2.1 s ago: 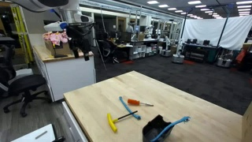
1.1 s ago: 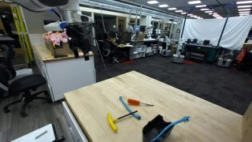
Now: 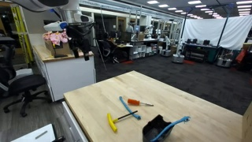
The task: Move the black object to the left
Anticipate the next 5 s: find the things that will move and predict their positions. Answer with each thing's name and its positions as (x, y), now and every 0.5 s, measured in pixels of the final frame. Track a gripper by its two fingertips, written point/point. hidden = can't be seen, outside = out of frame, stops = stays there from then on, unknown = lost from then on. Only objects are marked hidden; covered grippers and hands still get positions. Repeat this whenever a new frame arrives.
gripper: (88, 60)/(78, 58) (88, 60)/(78, 58) (88, 60)/(78, 58) (88, 60)/(78, 58) (88, 60)/(78, 58) (88, 60)/(78, 58) (88, 60)/(78, 58) (98, 64)/(88, 62) (121, 80)/(107, 77) (135, 99)/(120, 94) (140, 117)/(125, 109)

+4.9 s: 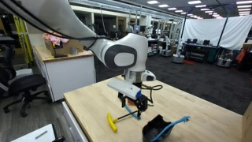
black plastic container: (157, 131) (157, 131) (157, 131) (157, 131) (157, 131) (158, 131) (158, 131) (159, 131) (156, 125) (148, 111) (130, 99)
blue cable with frayed end: (170, 127) (170, 127) (170, 127) (170, 127) (170, 127) (170, 127) (170, 127) (170, 127) (168, 119) (159, 102) (138, 89)
gripper: (139, 115)/(124, 108) (146, 126)/(130, 117) (147, 125)/(132, 116) (146, 127)/(131, 117) (146, 134)/(133, 123) (152, 133)/(138, 123) (153, 137)/(141, 128) (151, 135)/(146, 131) (150, 128)/(149, 127) (142, 110)/(141, 110) (123, 99)/(122, 99)

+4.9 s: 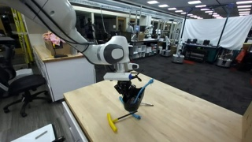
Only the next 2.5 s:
black plastic container: (133, 99) (119, 98) (114, 97) (110, 97) (108, 100) (108, 103)
blue cable with frayed end: (142, 90) (125, 89) (116, 89) (109, 89) (107, 92) (108, 94)
gripper: (127, 100)/(127, 100) (114, 99)/(113, 99) (107, 101)/(107, 102) (105, 99)/(104, 100) (103, 103)/(102, 104) (106, 103)/(102, 105)

